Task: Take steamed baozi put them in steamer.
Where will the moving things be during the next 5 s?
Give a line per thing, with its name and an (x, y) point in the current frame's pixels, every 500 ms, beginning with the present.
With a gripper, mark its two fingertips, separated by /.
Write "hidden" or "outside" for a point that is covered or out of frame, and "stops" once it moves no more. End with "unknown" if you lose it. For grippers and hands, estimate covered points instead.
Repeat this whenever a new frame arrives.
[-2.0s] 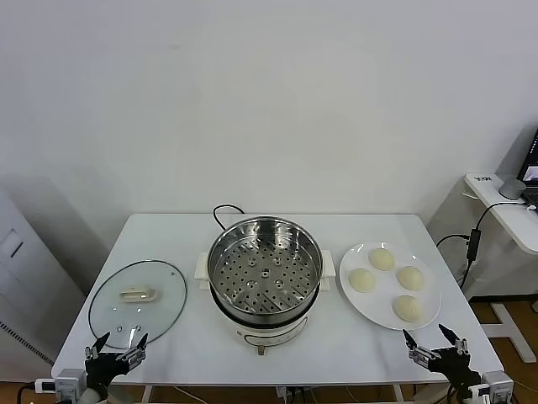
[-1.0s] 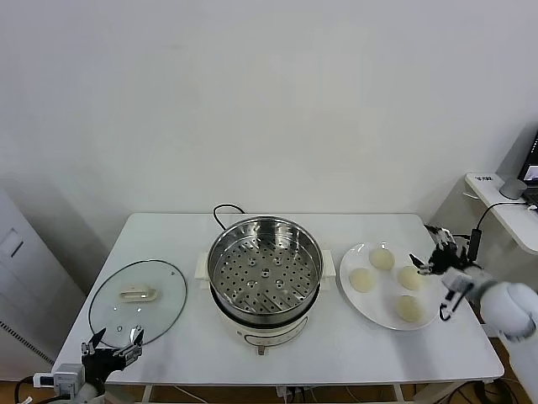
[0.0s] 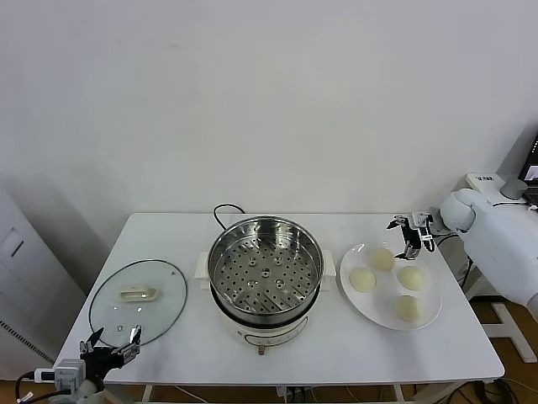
white baozi: (382, 259) (382, 259) (381, 258) (377, 245) (359, 213) (305, 200) (270, 219) (266, 237) (265, 248) stops
robot's right gripper: (390, 234)/(397, 261) (385, 245)/(392, 271) (380, 251)/(383, 267) (379, 241)/(382, 254) (341, 194)/(349, 209) (283, 202)/(297, 213) (260, 224)/(276, 229) (258, 243)/(275, 246) (258, 250)/(277, 253) (258, 241)/(289, 247) (304, 222)/(335, 236)

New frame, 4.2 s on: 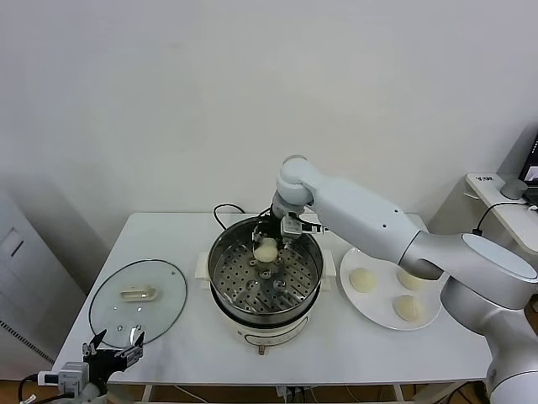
white baozi: (362, 280) (362, 280) (362, 280) (362, 280) (362, 280) (362, 280) (361, 279) (359, 277) (360, 247) (335, 225) (282, 232)
robot's right gripper: (256, 250)/(281, 253) (272, 231)/(302, 240) (325, 220)/(353, 240) (359, 231)/(377, 257) (363, 252)/(377, 279) (363, 265)/(374, 291) (361, 271)/(368, 290) (361, 270)/(366, 284) (358, 235)/(363, 250) (324, 220)/(327, 237) (282, 230)/(282, 247)

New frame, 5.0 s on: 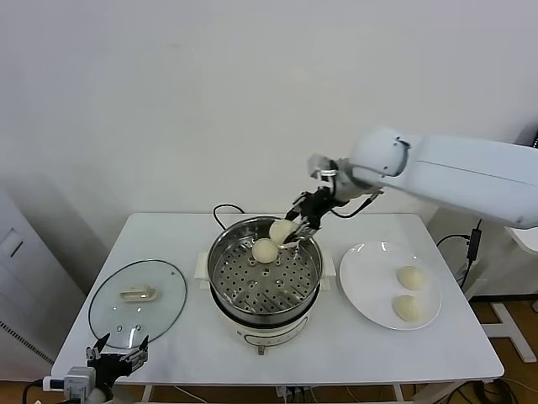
white baozi: (282, 232) (258, 249) (239, 262) (238, 265) stops
white baozi: (409, 308) (409, 308) (409, 308) (409, 308) (409, 308) (409, 308) (409, 308) (409, 308) (409, 308) (408, 308) (398, 287)
robot's right gripper: (282, 230)/(282, 247) (255, 248)/(254, 265) (244, 259)/(242, 275) (244, 251)/(240, 281) (297, 222)/(297, 252) (371, 227)/(379, 257) (400, 256)/(413, 285) (404, 279)/(420, 307) (403, 290)/(419, 318) (404, 300)/(416, 321) (405, 295)/(415, 313)

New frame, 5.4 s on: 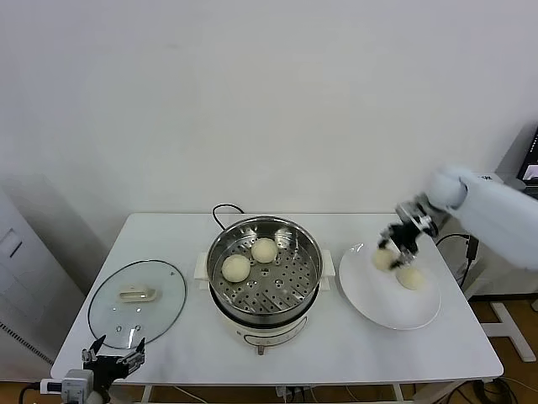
white baozi: (385, 259) (310, 218) (267, 265) (270, 290) (269, 296) stops
robot's right gripper: (370, 241)/(381, 258) (293, 218)/(308, 234) (257, 268)/(279, 277) (260, 294)/(283, 295) (256, 303)/(282, 302) (256, 269)/(290, 272) (318, 213)/(345, 233) (377, 217)/(398, 241) (398, 242)/(416, 267) (408, 257)/(424, 282) (410, 266)/(423, 289)

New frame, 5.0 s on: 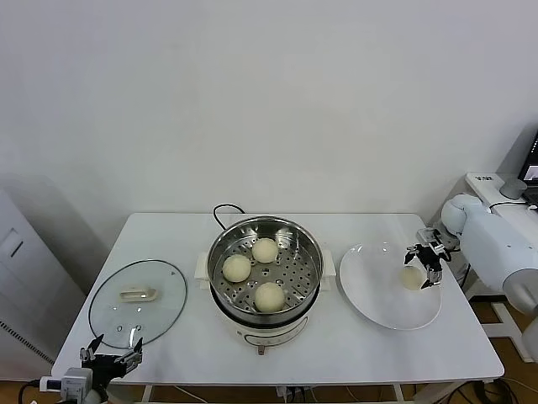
white baozi: (411, 278) (411, 277) (409, 261) (392, 235) (355, 228) (319, 236) (299, 252) (294, 264) (294, 270) stops
robot's left gripper: (102, 338)/(139, 340) (103, 339)/(140, 341) (103, 339)/(140, 341) (104, 339)/(141, 340) (106, 338)/(143, 340) (106, 338)/(143, 340) (106, 338)/(143, 339) (105, 338)/(142, 339) (103, 339)/(141, 340) (101, 331)/(138, 331) (98, 319)/(136, 318)
robot's right gripper: (410, 266)/(423, 289) (411, 272)/(417, 285) (409, 258)/(416, 269) (393, 227)/(398, 239) (355, 222)/(359, 236) (321, 232)/(323, 246) (303, 248)/(304, 263) (299, 261)/(300, 275) (299, 249)/(299, 279) (306, 216)/(298, 243) (335, 183)/(316, 202)

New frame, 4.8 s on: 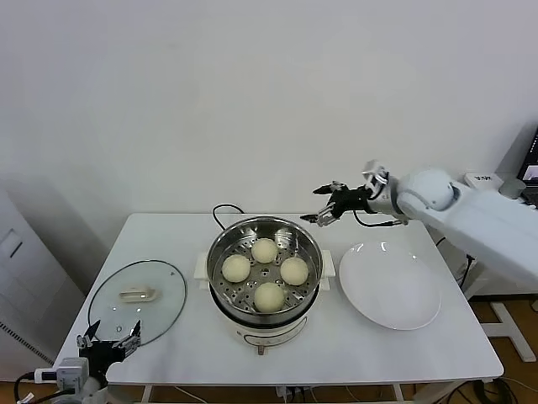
round glass lid: (138, 304) (138, 304) (138, 304) (138, 304) (138, 304) (138, 303) (138, 302) (132, 289) (121, 267) (131, 248) (159, 244)
robot's left gripper: (99, 324)/(137, 323) (94, 313)/(133, 313) (85, 303)/(122, 313) (103, 293)/(123, 313) (129, 284)/(136, 303) (130, 276)/(134, 294) (132, 271)/(136, 287) (132, 272)/(134, 277) (117, 246)/(118, 247) (121, 221)/(122, 222) (161, 213)/(161, 215)
robot's right gripper: (320, 193)/(306, 216) (363, 179)/(340, 191) (418, 214)/(390, 218) (428, 246)/(400, 247) (427, 260)/(399, 261) (426, 264)/(397, 265) (426, 268)/(398, 269) (427, 266)/(399, 267) (429, 262)/(401, 263) stops

